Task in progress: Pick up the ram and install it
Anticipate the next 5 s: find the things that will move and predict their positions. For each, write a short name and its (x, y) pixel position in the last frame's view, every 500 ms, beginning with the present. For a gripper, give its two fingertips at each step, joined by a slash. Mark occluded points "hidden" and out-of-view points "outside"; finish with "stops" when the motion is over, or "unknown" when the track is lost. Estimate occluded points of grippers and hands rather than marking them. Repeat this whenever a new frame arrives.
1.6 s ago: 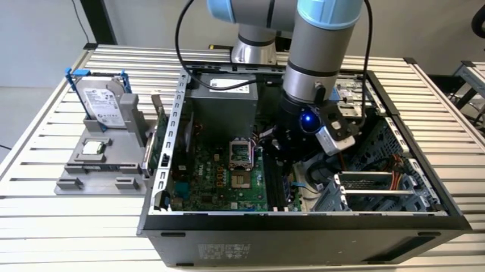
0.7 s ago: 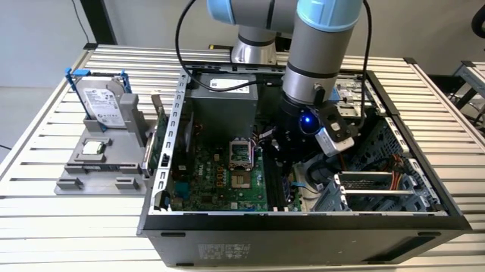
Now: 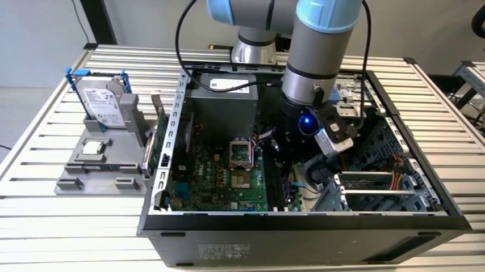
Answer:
gripper: (284, 174)/(284, 174) (283, 175)/(283, 175) (282, 176)/(282, 176) (282, 177)/(282, 177) (303, 173)/(262, 172) (304, 170)/(263, 169) (306, 164)/(264, 163) (305, 160)/(263, 158) (302, 154)/(261, 152) (302, 151)/(261, 149) (280, 154)/(280, 154)

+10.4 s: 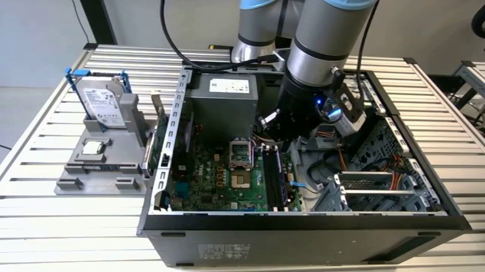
gripper: (282, 149)/(282, 149) (283, 147)/(283, 147) (282, 145)/(282, 145) (282, 144)/(282, 144) (282, 144)/(282, 144) (282, 143)/(282, 143) (283, 141)/(283, 141) (283, 140)/(283, 140) stops

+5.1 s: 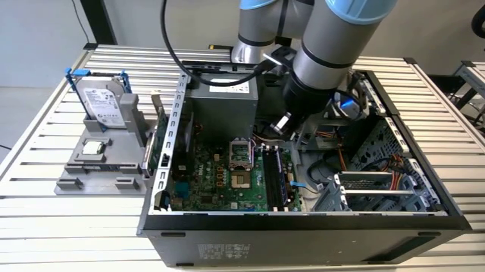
gripper: (284, 137)/(284, 137) (287, 137)/(287, 137) (288, 138)/(288, 138) (288, 139)/(288, 139) (289, 141)/(289, 141) (290, 143)/(290, 143) (291, 146)/(291, 146) (291, 149)/(291, 149) (292, 153)/(292, 153) stops

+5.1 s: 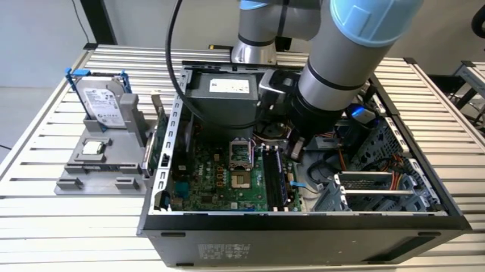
gripper: (290, 154)/(290, 154) (289, 155)/(289, 155) (288, 156)/(288, 156) (287, 158)/(287, 158) (286, 159)/(286, 159) (286, 163)/(286, 163) (286, 169)/(286, 169) (286, 176)/(286, 176) (284, 178)/(284, 178) (285, 173)/(285, 173) (287, 167)/(287, 167)

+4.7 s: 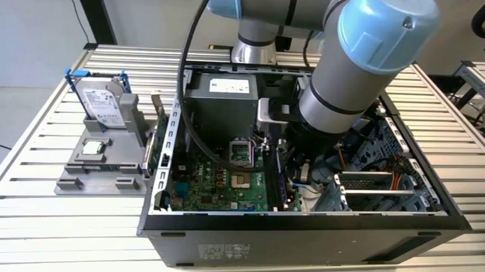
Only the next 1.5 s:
gripper: (286, 171)/(286, 171) (288, 164)/(288, 164) (291, 157)/(291, 157) (292, 154)/(292, 154)

